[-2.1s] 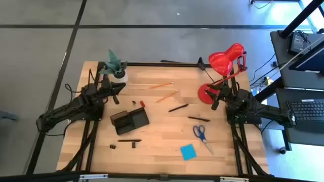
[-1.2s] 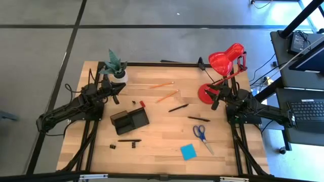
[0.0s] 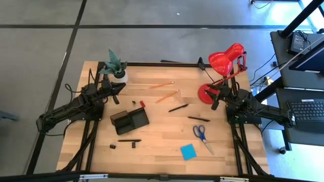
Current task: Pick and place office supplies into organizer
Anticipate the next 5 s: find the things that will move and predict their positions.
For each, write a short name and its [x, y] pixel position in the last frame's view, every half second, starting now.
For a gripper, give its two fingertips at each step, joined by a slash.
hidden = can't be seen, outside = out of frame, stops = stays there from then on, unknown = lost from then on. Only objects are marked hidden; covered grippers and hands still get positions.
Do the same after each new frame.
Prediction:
robot's left gripper: [126, 84]/[126, 85] [126, 84]/[126, 85] [126, 84]/[126, 85] [126, 84]/[126, 85] [126, 84]/[126, 85] [126, 84]/[126, 85] [126, 84]/[126, 84] [125, 82]/[127, 86] [125, 82]/[127, 87] [131, 85]/[132, 90] [137, 86]/[137, 92]

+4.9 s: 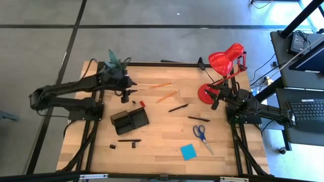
robot's left gripper: [137, 85]/[137, 91] [138, 92]/[137, 97] [138, 99]/[136, 103] [138, 99]/[135, 103] [138, 99]/[135, 103] [136, 101]/[134, 105] [135, 99]/[132, 103] [135, 100]/[133, 104] [135, 99]/[132, 102] [135, 100]/[132, 104] [136, 101]/[133, 105]

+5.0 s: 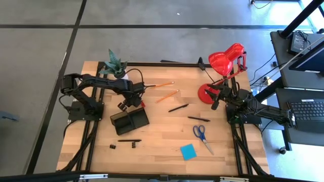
small black binder clip: hidden hidden hidden hidden [134, 104] [139, 94] [143, 102] [149, 119] [141, 135] hidden hidden
robot's left gripper: [136, 101]/[133, 105] [136, 102]/[134, 104] [135, 103]/[134, 103] [135, 103]/[135, 103] [135, 99]/[135, 99] [138, 93]/[138, 94] [141, 103]/[141, 103] [147, 119]/[147, 120] [139, 137]/[139, 137] [123, 137]/[123, 137] [123, 130]/[123, 130]

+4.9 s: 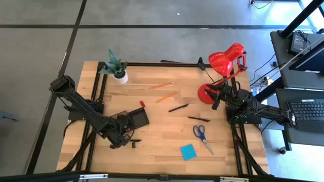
robot's left gripper: [124, 131]/[124, 132] [121, 129]/[122, 130] [118, 133]/[118, 133] [118, 133]/[119, 134] [120, 137]/[122, 138] [122, 141]/[123, 143] [117, 145]/[117, 147] [114, 146]/[113, 151] [113, 140]/[113, 146] [113, 140]/[113, 145] [113, 143]/[113, 148]

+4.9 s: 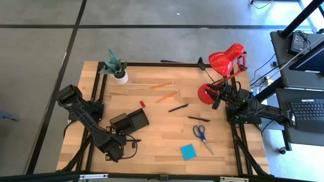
robot's left gripper: [113, 142]/[113, 147] [113, 143]/[113, 148] [113, 144]/[113, 147] [113, 144]/[113, 148] [113, 144]/[113, 148] [113, 144]/[113, 147] [113, 145]/[113, 148] [114, 146]/[115, 149] [113, 150]/[114, 153] [113, 154]/[114, 157] [111, 157]/[112, 157]

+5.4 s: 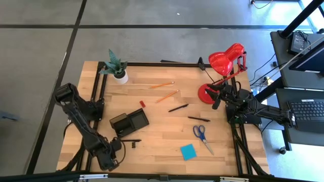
robot's left gripper: [113, 158]/[113, 158] [134, 139]/[134, 139] [134, 135]/[134, 135] [124, 134]/[124, 134] [119, 134]/[119, 134] [117, 134]/[118, 135] [117, 133]/[119, 136] [133, 135]/[134, 138] [156, 144]/[155, 147] [154, 145]/[154, 147] [135, 144]/[136, 144]

